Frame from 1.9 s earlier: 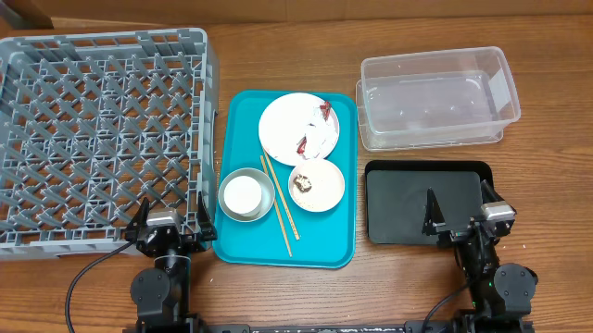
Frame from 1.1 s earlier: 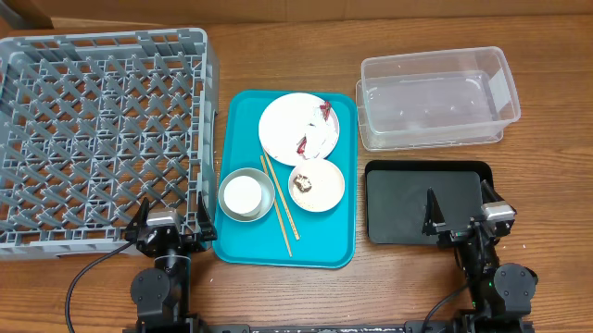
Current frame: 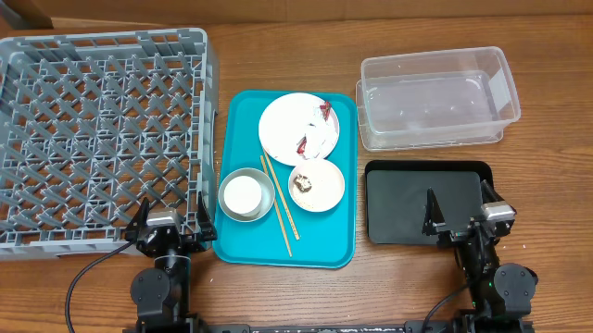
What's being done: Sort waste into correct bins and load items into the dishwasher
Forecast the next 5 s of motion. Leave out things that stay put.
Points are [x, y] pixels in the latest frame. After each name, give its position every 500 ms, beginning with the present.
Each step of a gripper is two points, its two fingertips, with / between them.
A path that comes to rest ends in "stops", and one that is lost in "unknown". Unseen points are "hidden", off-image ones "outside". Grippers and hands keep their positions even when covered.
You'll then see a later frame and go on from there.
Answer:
crumpled white napkin with red wrapper: [316, 130] [316, 130] [316, 130] [316, 130] [316, 130] [316, 130] [314, 132] [309, 134] [312, 112] [370, 58] [410, 107]
robot's right gripper: [430, 189]/[481, 183] [430, 188]/[479, 181] [433, 187]/[479, 185] [431, 172]/[476, 178] [421, 141]/[465, 146] [347, 102]/[394, 97] [294, 121]/[334, 112] [282, 137]/[321, 132] [304, 141]/[306, 141] [379, 66]/[381, 66] [407, 75]/[452, 89]

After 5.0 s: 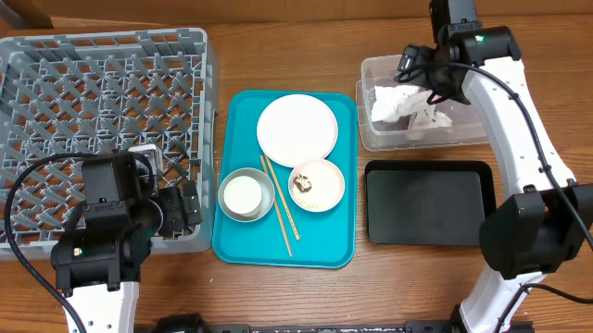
small pink bowl: [316, 185] [316, 185] [316, 185] [316, 185] [316, 185] [316, 186] [315, 189] [321, 186] [345, 164] [384, 161] [401, 170]
white rice: [315, 188] [315, 188] [315, 188] [315, 188] hidden hidden [315, 192] [321, 189] [347, 169] [391, 168] [409, 186]
robot's right gripper: [407, 75]/[452, 89] [413, 106]/[461, 121] [378, 157]/[417, 156] [296, 205]/[316, 192] [290, 205]/[302, 198] [290, 208]/[301, 201] [292, 209]/[297, 205] [300, 203]/[301, 203] [327, 156]/[327, 156] [367, 155]/[367, 155] [383, 169]/[383, 169]

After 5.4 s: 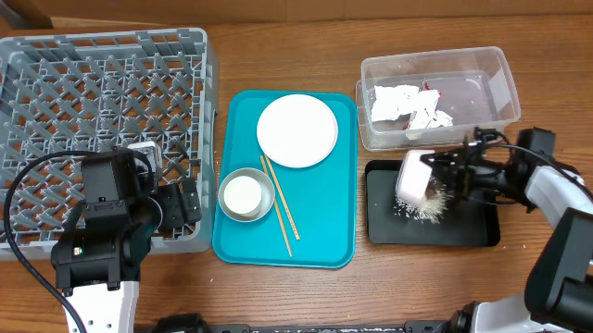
small pink bowl: [414, 177] [414, 177] [413, 177] [391, 158] [337, 130] [309, 132] [309, 135] [309, 138] stops
white cup: [243, 194] [243, 194] [243, 194] [243, 194] [243, 194] [243, 194] [243, 194] [243, 194] [253, 182] [280, 153] [306, 123]
grey bowl: [246, 194] [246, 194] [246, 194] [246, 194] [246, 194] [246, 194] [246, 194] [246, 194] [248, 193] [253, 191] [258, 189]
wooden chopstick: [281, 194] [281, 194] [281, 194] [281, 194] [281, 194] [281, 194] [281, 194] [281, 194] [283, 193] [289, 188] [294, 184]
wooden chopstick: [276, 206] [276, 206] [276, 206] [276, 206] [276, 206] [276, 206] [276, 206] [276, 206] [280, 204] [289, 198] [298, 193]
brown food scrap: [432, 190] [438, 192] [445, 195] [448, 196] [448, 196] hidden hidden hidden [448, 196] stops
robot's left gripper: [140, 200]/[193, 191] [140, 200]/[193, 191] [140, 200]/[193, 191] [140, 200]/[193, 191] [140, 199]/[193, 190] [140, 199]/[193, 190] [140, 198]/[192, 189] [140, 197]/[192, 188] [141, 197]/[193, 188] [141, 196]/[194, 187] [177, 167]/[223, 165]
robot's right gripper: [419, 160]/[419, 160] [447, 154]/[446, 154] [447, 153]/[446, 154] [395, 141]/[395, 141] [304, 124]/[305, 124] [289, 148]/[292, 147] [275, 143]/[301, 132] [255, 184]/[281, 175] [253, 195]/[269, 190] [273, 190]/[273, 190] [330, 120]/[331, 120]

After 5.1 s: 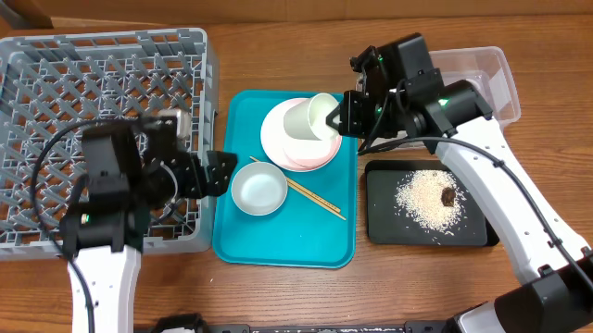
white cup: [311, 117] [292, 130] [284, 135] [284, 137] [284, 138] [284, 127] [234, 143] [172, 165] [122, 182] hidden hidden
robot's left gripper: [193, 157]/[235, 158] [256, 127]/[270, 152] [283, 132]/[287, 164] [284, 125]/[286, 161] [284, 131]/[285, 158] [279, 122]/[287, 144] [203, 139]/[223, 139] [107, 178]/[135, 164] [101, 194]/[128, 178] [103, 201]/[145, 177] [163, 144]/[208, 138]
robot's right gripper: [329, 122]/[329, 122] [305, 135]/[305, 135] [299, 139]/[299, 139] [300, 143]/[300, 143] [300, 143]/[300, 143] [305, 142]/[317, 145] [393, 135]/[415, 141] [477, 147]/[503, 159] [479, 147]/[504, 159] [478, 150]/[504, 161] [477, 151]/[506, 164]

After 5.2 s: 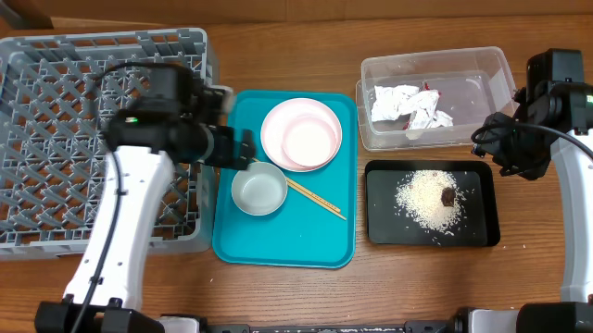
grey bowl: [259, 189] [259, 189] [258, 189] [251, 188] [202, 133] [175, 96] [167, 98] [162, 100] [154, 106] [149, 115] [145, 124]
robot's left gripper: [213, 147]/[256, 153] [259, 177]/[294, 192] [273, 205]/[285, 210] [277, 201]/[277, 201] [244, 122]/[244, 122] [188, 99]/[188, 99] [178, 98]/[178, 98] [167, 103]/[167, 103] [146, 121]/[152, 115] [122, 128]/[136, 114] [169, 93]/[198, 99]

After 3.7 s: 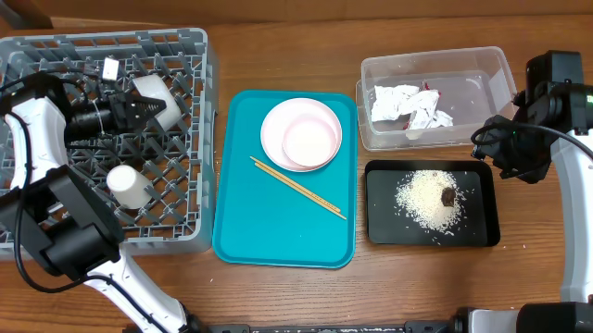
small pink bowl: [309, 140] [309, 140] [309, 140] [309, 140] [309, 140] [309, 140] [309, 140] [309, 140] [306, 132] [297, 114] [270, 87]
grey bowl: [157, 101] [152, 110] [147, 119] [144, 126] stops
robot's left gripper: [164, 104]/[164, 104] [133, 129]/[141, 119] [115, 113]/[135, 105] [221, 95]/[255, 110] [304, 123]/[333, 153] [307, 156]/[323, 171] [291, 148]/[303, 158] [298, 148]/[305, 154] [299, 146]/[306, 152] [297, 154]/[297, 154] [276, 91]/[276, 91]

